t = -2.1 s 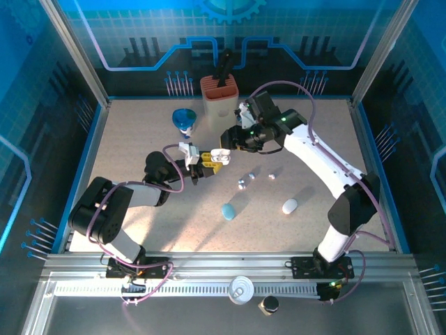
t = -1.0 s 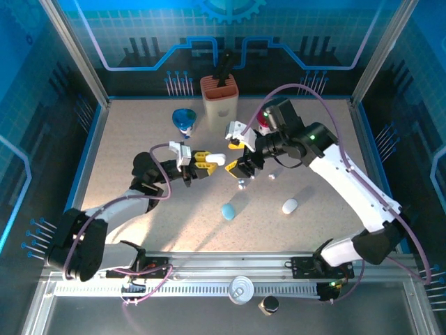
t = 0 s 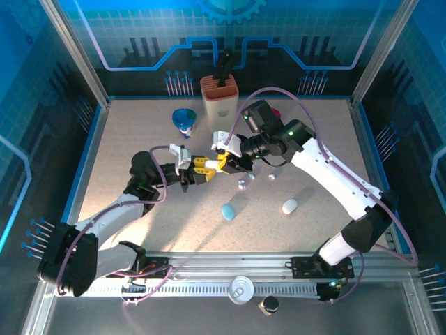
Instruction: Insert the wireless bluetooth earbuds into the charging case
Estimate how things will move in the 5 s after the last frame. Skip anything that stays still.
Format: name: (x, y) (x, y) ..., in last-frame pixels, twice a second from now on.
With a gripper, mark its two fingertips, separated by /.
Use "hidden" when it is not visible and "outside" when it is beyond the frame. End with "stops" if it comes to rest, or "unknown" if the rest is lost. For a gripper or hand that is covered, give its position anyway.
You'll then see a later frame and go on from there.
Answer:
white charging case: (215, 165) (220, 165) (229, 151) (227, 158) (222, 154) stops
light blue charging case: (228, 211) (228, 211) (228, 211) (228, 211) (228, 211) (228, 211) hidden hidden hidden hidden (226, 187)
robot's left gripper: (215, 165)/(215, 169) (208, 152)/(214, 179) (195, 155)/(209, 173) (192, 160)/(208, 172) (185, 163)/(204, 173) (181, 162)/(201, 171) (178, 165)/(199, 170) (176, 165)/(196, 170) (176, 165)/(197, 171) (185, 166)/(201, 181) (201, 179)/(205, 202)
robot's right gripper: (219, 167)/(219, 163) (226, 167)/(226, 164) (234, 149)/(236, 148) (229, 159)/(231, 159) (219, 153)/(228, 154) (220, 160)/(238, 155) (219, 209)/(237, 199) (226, 217)/(240, 210) (229, 216)/(236, 211) (229, 205)/(234, 199) (230, 194)/(231, 187)

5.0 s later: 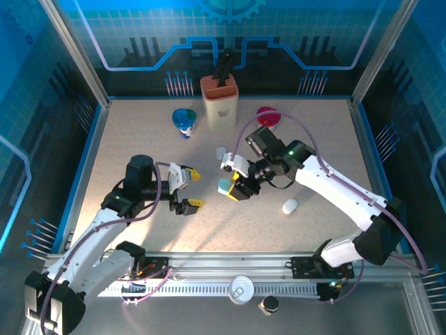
light blue charging case: (226, 187) (221, 187) (216, 187) (211, 188) (212, 188) (214, 189) (214, 185) (215, 179) stops
robot's left gripper: (201, 179)/(205, 202) (211, 183)/(212, 204) (212, 186)/(213, 199) (213, 189)/(213, 197) (213, 189)/(213, 197) (213, 192)/(214, 200) (214, 186)/(215, 194) (214, 182)/(216, 190) (214, 182)/(216, 190) (212, 181)/(214, 189) (212, 180)/(214, 187)
robot's right gripper: (230, 194)/(232, 187) (218, 195)/(218, 188) (217, 195)/(217, 188) (217, 196)/(217, 189) (218, 193)/(220, 177) (222, 177)/(226, 161) (238, 158)/(249, 151) (220, 180)/(225, 165) (221, 172)/(228, 160) (245, 155)/(256, 152) (247, 168)/(260, 168)

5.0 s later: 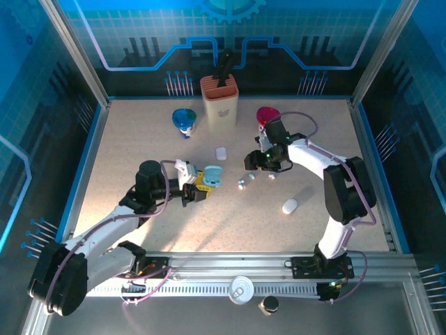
robot's right gripper: (247, 168)/(260, 169) (244, 174)/(256, 176) (241, 178)/(252, 180) (246, 172)/(256, 174) (243, 171)/(252, 173) (246, 172)/(251, 174) (245, 174)/(250, 175) (245, 177)/(248, 178) (244, 179)/(247, 180) (254, 174)/(257, 174) (260, 178)/(264, 177)

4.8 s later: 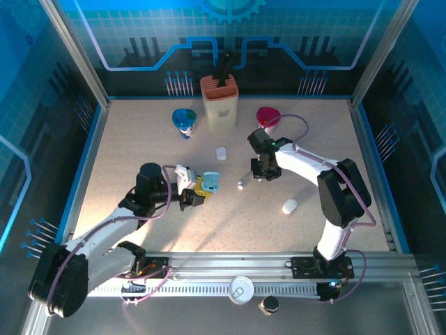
light blue charging case: (210, 182) (211, 180) (211, 180) (211, 180) (211, 181) (211, 179) (211, 176) (211, 174) stops
robot's left gripper: (209, 185)/(211, 192) (210, 183)/(211, 191) (210, 183)/(211, 191) (210, 183)/(211, 191) (209, 184)/(211, 191) (209, 182)/(212, 189) (210, 180)/(212, 186) (211, 174)/(214, 180) stops
robot's right gripper: (260, 175)/(263, 175) (257, 180)/(261, 180) (257, 182)/(261, 182) (265, 174)/(267, 173) (269, 175)/(271, 173) (266, 169)/(268, 168) (260, 163)/(262, 162) (240, 165)/(241, 164) (221, 166)/(222, 165) (218, 171)/(219, 170) (215, 172)/(218, 170)

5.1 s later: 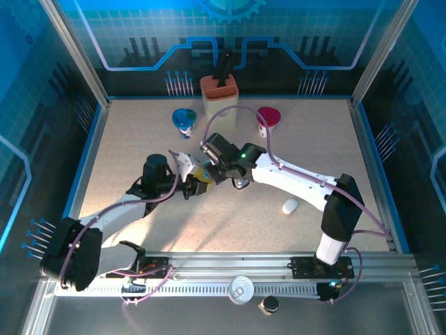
light blue charging case: (210, 172) (210, 170) (210, 168) (209, 165) (207, 158) (205, 157) (204, 159) stops
light blue earbud: (240, 183) (240, 183) (240, 183) (240, 183) (240, 183) (240, 183) (241, 183) (241, 183) (242, 184) (246, 186) (251, 189)
robot's left gripper: (209, 175)/(212, 181) (210, 174)/(213, 180) (210, 171)/(213, 177) (210, 169)/(213, 175) (207, 161)/(210, 168) (204, 161)/(208, 168) (203, 163)/(207, 170) stops
robot's right gripper: (214, 172)/(217, 170) (213, 171)/(218, 168) (211, 169)/(217, 165) (209, 168)/(215, 164) (211, 167)/(225, 159) (246, 167)/(259, 168) (239, 179)/(248, 180) (240, 183)/(244, 183) (245, 181)/(246, 181) (262, 193)/(263, 193) (256, 191)/(258, 191)

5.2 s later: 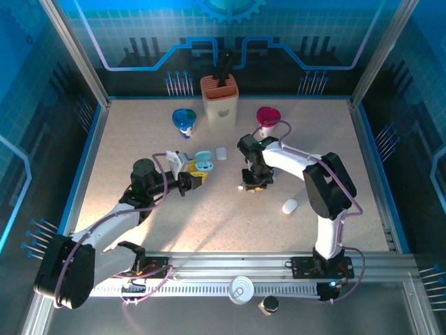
robot's right gripper: (251, 190)/(256, 190) (245, 189)/(251, 189) (250, 187)/(256, 187) (253, 193)/(257, 193) (255, 200)/(260, 200) (249, 186)/(259, 185) (247, 189)/(257, 188) (250, 193)/(258, 192) (252, 197)/(260, 196) (254, 196)/(257, 196) (249, 176)/(252, 176)

